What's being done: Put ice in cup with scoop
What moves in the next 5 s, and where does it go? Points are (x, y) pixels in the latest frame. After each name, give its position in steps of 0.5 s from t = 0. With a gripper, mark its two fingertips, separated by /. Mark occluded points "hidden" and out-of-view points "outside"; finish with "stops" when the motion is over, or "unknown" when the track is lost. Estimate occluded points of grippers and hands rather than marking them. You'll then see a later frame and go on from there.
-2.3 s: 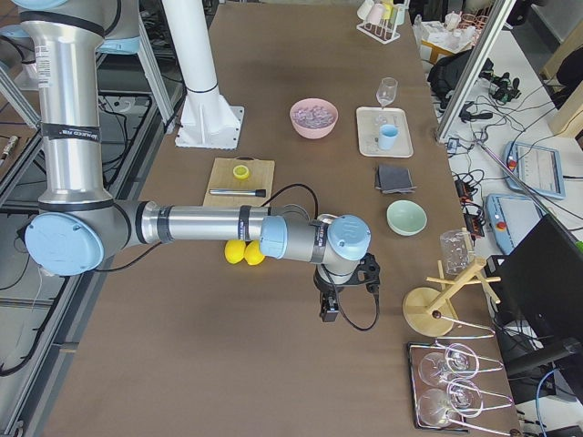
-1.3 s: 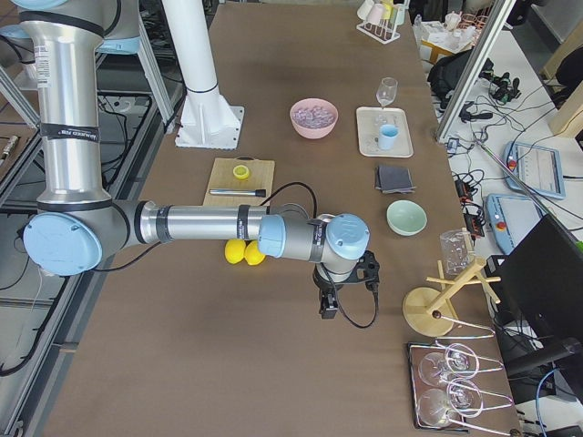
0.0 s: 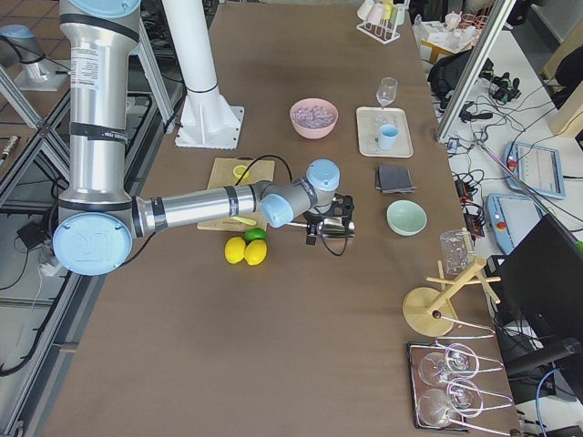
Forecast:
metal scoop: (331, 226) (331, 226) (331, 226) (331, 225) (331, 224) (334, 206) (336, 186) (335, 170) (331, 158) (326, 152) (327, 143)
robot's left gripper: outside/(319, 0) outside outside (323, 2)/(320, 7) (327, 29)/(319, 32) (320, 48)/(307, 49) (309, 68)/(293, 65) (310, 77)/(293, 73) (312, 89)/(294, 86) (316, 98)/(298, 96) (321, 105)/(302, 104)
robot's right gripper: (312, 216)/(309, 241) (303, 212)/(301, 235) (297, 217)/(295, 239) (296, 221)/(295, 236) (295, 225)/(294, 230) (295, 206)/(295, 211) (306, 183)/(307, 188) (311, 182)/(315, 186) (306, 182)/(311, 184) (312, 177)/(318, 177) (334, 166)/(340, 165)

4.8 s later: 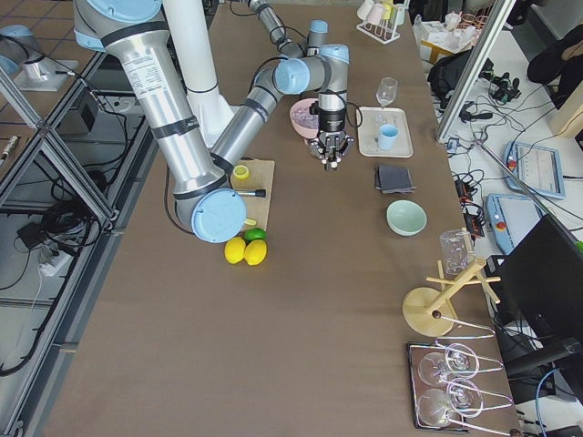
metal scoop: (322, 148) (339, 131) (326, 120) (319, 118) (314, 117) stops
robot's left gripper: (319, 103)/(301, 102) (323, 108)/(304, 107) (317, 115)/(298, 113) stops
robot's right gripper: (327, 171)/(333, 170) (346, 150)/(352, 149) (333, 136)/(338, 136) (317, 138)/(323, 138) (318, 137)/(323, 138) (320, 135)/(326, 135) (320, 136)/(326, 137) (318, 134)/(324, 135) (311, 134)/(316, 135) stops

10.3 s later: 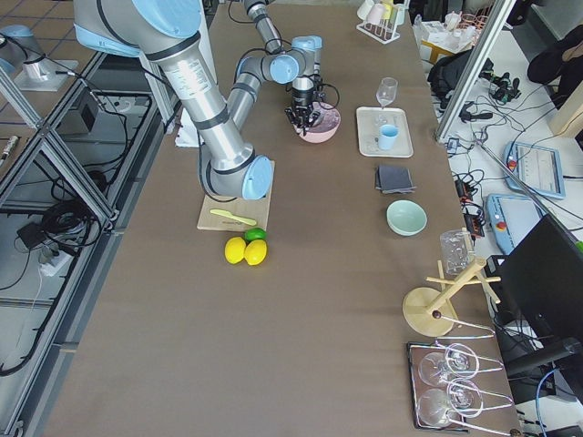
metal scoop: (315, 117) (315, 114) (315, 112) (316, 109) (318, 106) (329, 109) (350, 122) (372, 134) (376, 130) stops
robot's left gripper: (316, 118)/(297, 117) (316, 119)/(297, 117) (316, 119)/(297, 117) (316, 119)/(297, 118) (316, 119)/(297, 118) (316, 119)/(297, 118) (317, 116)/(298, 114) (317, 99)/(299, 97) (320, 76)/(303, 77) (337, 59)/(321, 64) (340, 50)/(325, 57)
robot's right gripper: (299, 134)/(304, 135) (299, 134)/(304, 135) (298, 135)/(303, 137) (299, 135)/(304, 136) (300, 131)/(304, 133) (309, 124)/(312, 126) (324, 141)/(328, 144) (340, 147)/(343, 151) (352, 142)/(355, 145) (353, 134)/(356, 138) (347, 128)/(349, 132)

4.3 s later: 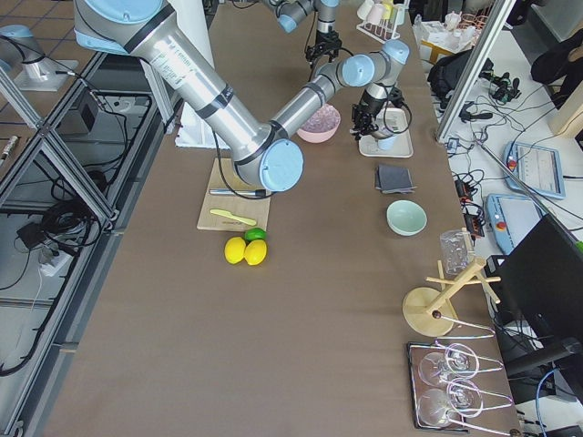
metal scoop: (379, 128) (375, 128) (371, 127) (369, 126) (370, 124) (371, 124) (373, 124) (370, 140) (363, 169) (353, 186) (341, 197)
robot's left gripper: (329, 67)/(313, 69) (341, 52)/(325, 59) (342, 39)/(328, 47) (336, 6)/(327, 16) outside outside outside outside outside stops
robot's right gripper: (353, 136)/(356, 140) (350, 131)/(352, 134) (344, 127)/(347, 131) (344, 127)/(347, 131) (347, 126)/(350, 129) (350, 124)/(354, 128) (351, 123)/(354, 126) (352, 136)/(356, 139) (331, 171)/(334, 175) (324, 197)/(325, 202) (309, 202)/(309, 207)

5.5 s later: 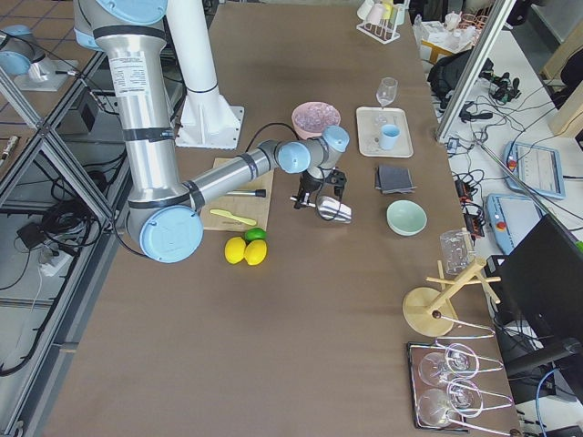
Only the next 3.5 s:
robot's right gripper: (296, 203)/(296, 208) (290, 204)/(290, 208) (290, 201)/(289, 211) (295, 194)/(293, 213) (325, 196)/(321, 219) (341, 247)/(343, 278) (323, 291)/(325, 325) (320, 295)/(321, 330)

